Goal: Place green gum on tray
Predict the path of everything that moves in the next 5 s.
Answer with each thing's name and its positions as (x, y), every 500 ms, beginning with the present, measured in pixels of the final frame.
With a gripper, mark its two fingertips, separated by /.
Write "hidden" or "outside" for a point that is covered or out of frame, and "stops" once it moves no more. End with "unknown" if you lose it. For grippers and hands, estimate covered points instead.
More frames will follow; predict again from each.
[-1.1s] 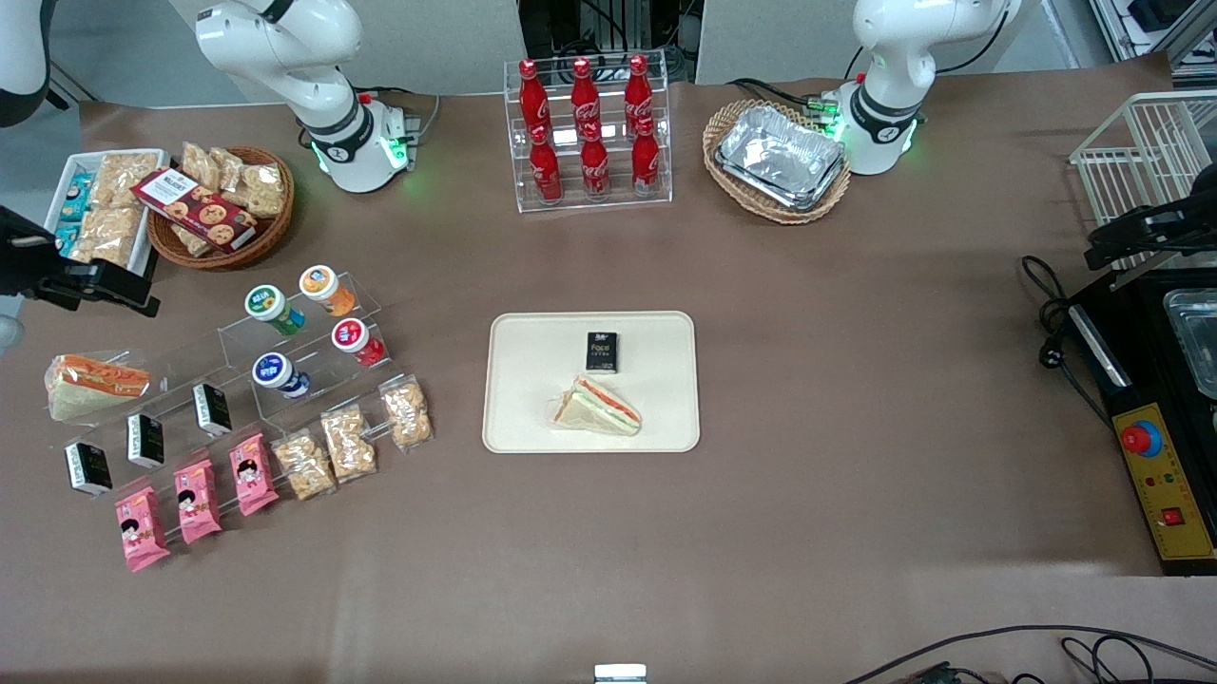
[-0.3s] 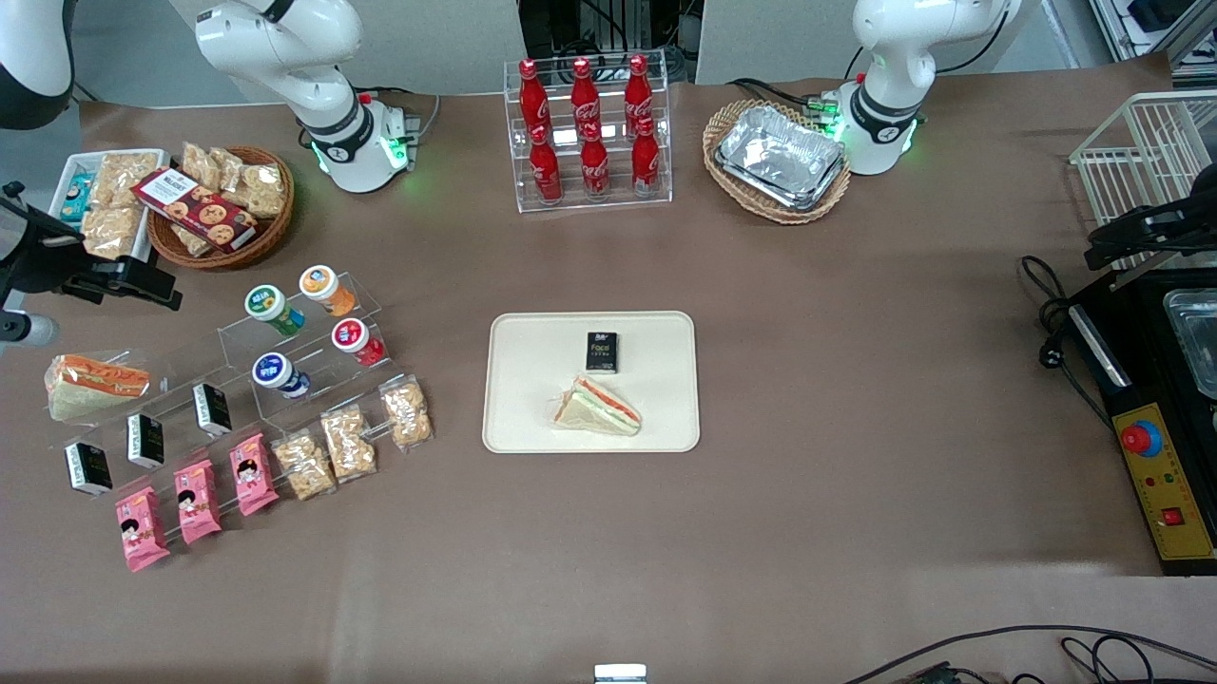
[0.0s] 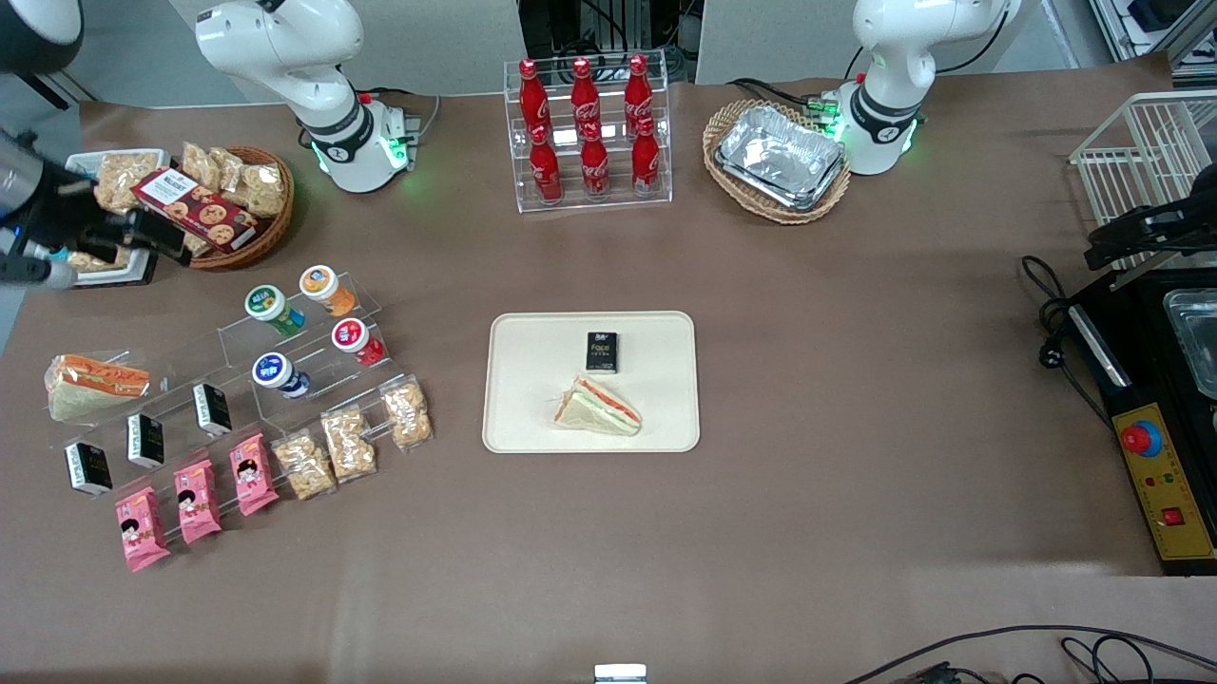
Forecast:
green gum bottle with white lid: (274, 310) (274, 310) (274, 310) (274, 310) (274, 310) (274, 310) (274, 310) (274, 310) (272, 312) (245, 297) (284, 285)
gripper: (121, 258)/(188, 260) (141, 225)/(205, 222) (178, 264)/(237, 261) (201, 292)/(256, 292) (215, 303)/(268, 304) (228, 309)/(280, 310) (239, 308)/(290, 308) (246, 308)/(291, 308) (255, 309)/(287, 309) (224, 299)/(258, 298) (229, 257)/(268, 258)

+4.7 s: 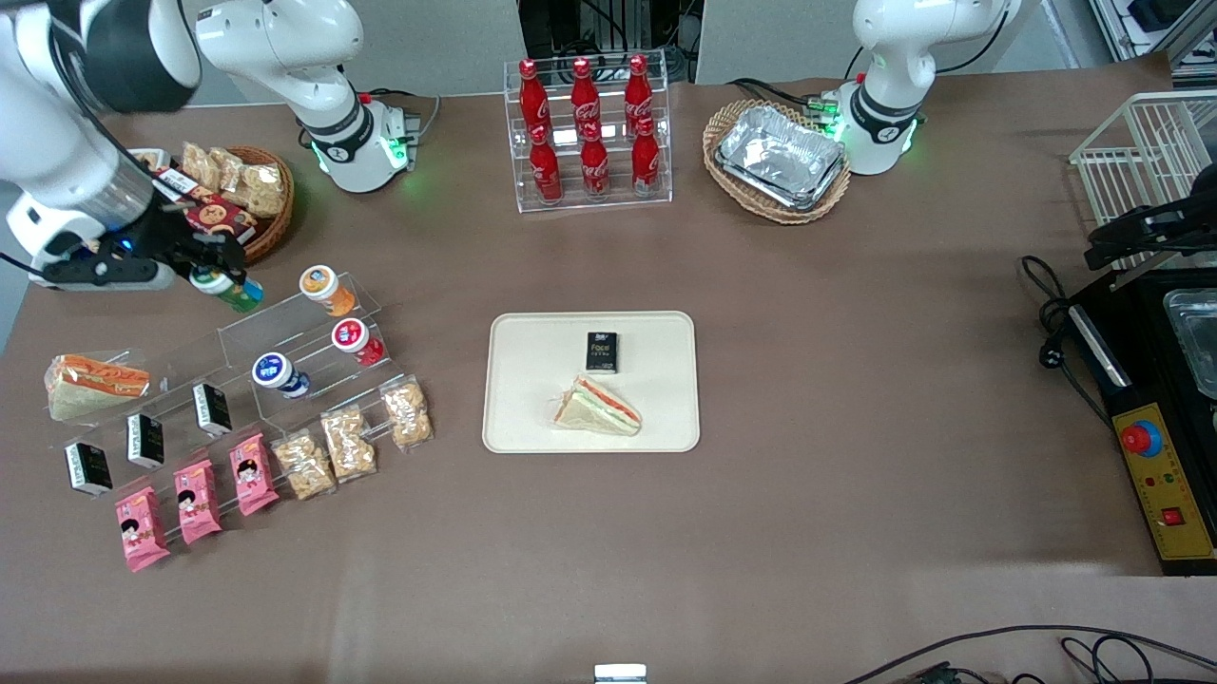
green gum bottle with white lid: (228, 287) (320, 284) (403, 285) (447, 306) (490, 326) (515, 335) stops
gripper: (206, 281)/(243, 280) (274, 251)/(311, 255) (394, 276)/(428, 286) (463, 309)/(494, 320) (499, 320)/(528, 330) (503, 331)/(531, 340) (514, 327)/(542, 337) (501, 328)/(545, 346) (439, 317)/(491, 336) (368, 320)/(424, 339) (254, 331)/(314, 346)

